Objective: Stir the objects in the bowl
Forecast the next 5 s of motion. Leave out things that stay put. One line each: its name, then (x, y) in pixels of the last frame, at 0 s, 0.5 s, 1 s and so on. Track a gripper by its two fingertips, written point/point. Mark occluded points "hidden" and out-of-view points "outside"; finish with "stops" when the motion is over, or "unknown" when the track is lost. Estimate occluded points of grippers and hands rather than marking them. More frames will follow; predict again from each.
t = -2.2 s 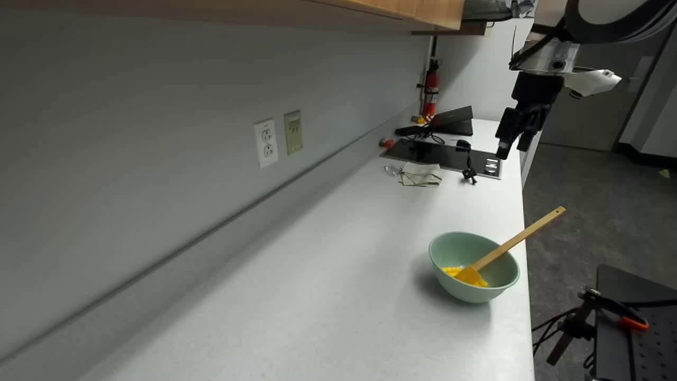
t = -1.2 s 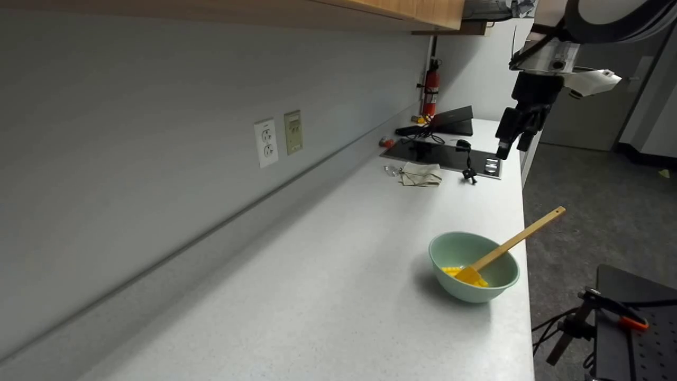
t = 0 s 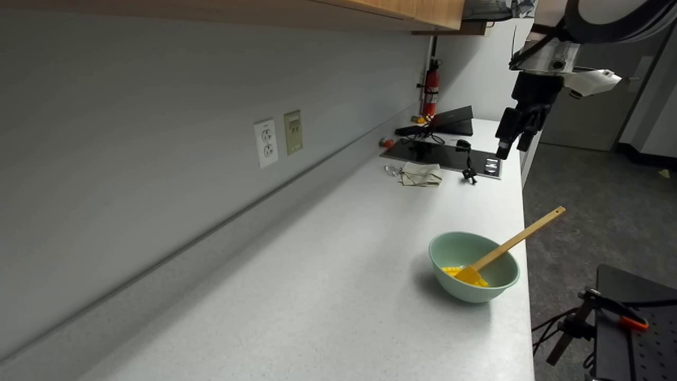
gripper: (522, 151)/(503, 159) (523, 155)/(505, 163) (521, 173)/(513, 186) (520, 180)/(518, 195) (522, 191)/(526, 210) (522, 197)/(534, 217) (527, 198)/(545, 224) (525, 204)/(551, 232) (524, 207)/(552, 235) (525, 205)/(557, 234) (532, 210)/(560, 233)

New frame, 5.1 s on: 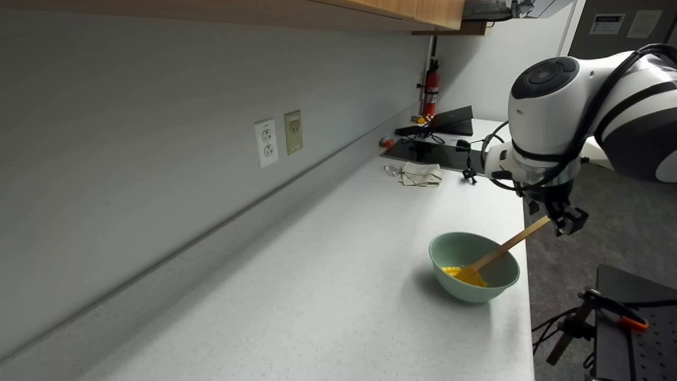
green bowl: (474, 267) (474, 267) (474, 267) (474, 267) (473, 264) (473, 261) (470, 272) (461, 283) stops
yellow spatula with wooden handle: (508, 246) (507, 246) (504, 240) (502, 225) (505, 218) (514, 223) (513, 242) (492, 248) (488, 239) (498, 228) (513, 237)
yellow crinkle fries: (464, 277) (464, 277) (464, 276) (466, 276) (467, 274) (466, 272) (460, 281) (450, 291) (448, 294) (450, 294) (453, 290)
gripper: (533, 212)/(559, 232) (542, 222)/(549, 227) (538, 216)/(545, 221) (537, 192)/(543, 197) (537, 178)/(544, 183) (551, 180)/(558, 185) (548, 216)/(555, 221) (523, 225)/(530, 231) (525, 210)/(532, 216) (536, 192)/(543, 197) (550, 192)/(558, 197)

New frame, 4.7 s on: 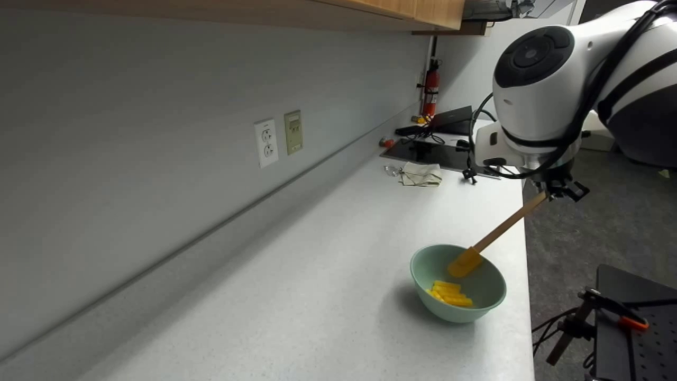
green bowl: (458, 284) (463, 276) (459, 275) (454, 275) (450, 275) (447, 275) (444, 275) (439, 275) (433, 274) stops
yellow spatula with wooden handle: (505, 225) (520, 246) (510, 247) (498, 245) (489, 245) (485, 245) (482, 245) (478, 245) (472, 245) stops
yellow crinkle fries: (450, 294) (455, 286) (451, 286) (447, 286) (442, 286) (438, 285) (435, 285) (430, 284) (423, 284) (419, 283) (418, 282)
gripper: (542, 190)/(549, 196) (554, 210)/(562, 215) (540, 226)/(547, 232) (525, 220)/(532, 225) (528, 208)/(535, 213) (528, 201)/(535, 205) (523, 210)/(529, 215) (509, 221)/(516, 226) (505, 222)/(511, 227) (503, 219)/(509, 225) (502, 216)/(508, 221)

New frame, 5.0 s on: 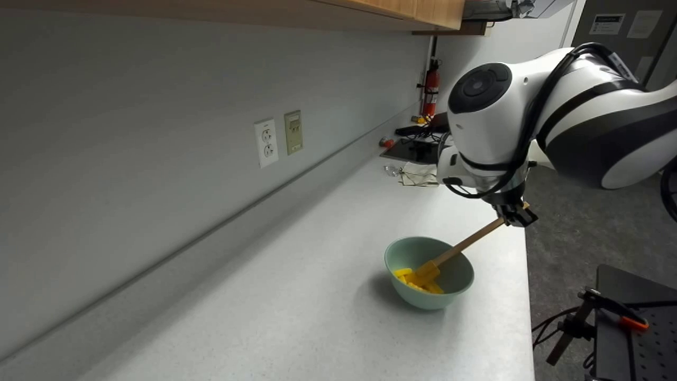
green bowl: (428, 273) (437, 267) (439, 268) (435, 269) (435, 269) (432, 264) (426, 263) (420, 262) (414, 261) stops
yellow spatula with wooden handle: (470, 241) (481, 234) (476, 239) (472, 242) (467, 236) (467, 231) (464, 233) (459, 236) (454, 240) (454, 232) (449, 242)
yellow crinkle fries: (418, 282) (431, 277) (433, 278) (428, 279) (428, 275) (426, 270) (420, 269) (414, 270) (407, 271) stops
gripper: (502, 216)/(508, 221) (514, 203)/(520, 208) (509, 210)/(515, 215) (504, 215)/(510, 220) (499, 206)/(505, 211) (498, 202)/(504, 208) (504, 198)/(510, 203) (488, 223)/(494, 229) (485, 218)/(490, 224) (486, 205)/(492, 210) (481, 218)/(486, 224)

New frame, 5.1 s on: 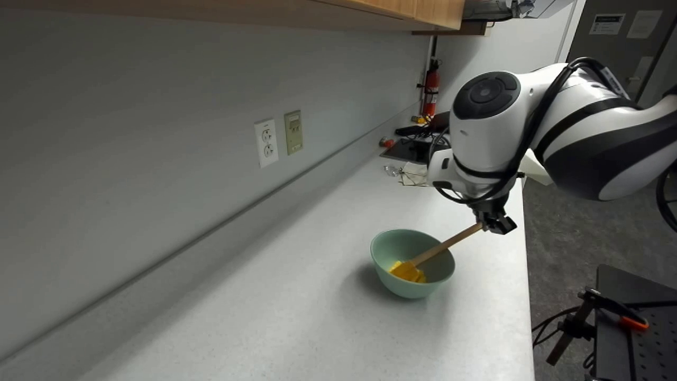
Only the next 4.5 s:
yellow spatula with wooden handle: (449, 243) (451, 241) (457, 229) (453, 235) (451, 240) stops
gripper: (480, 221)/(486, 227) (483, 219)/(488, 225) (489, 199)/(495, 204) (485, 209)/(491, 214) (480, 217)/(494, 232) (475, 217)/(502, 249) (473, 223)/(498, 256) (473, 223)/(498, 256) (474, 217)/(500, 251) (471, 200)/(491, 238)

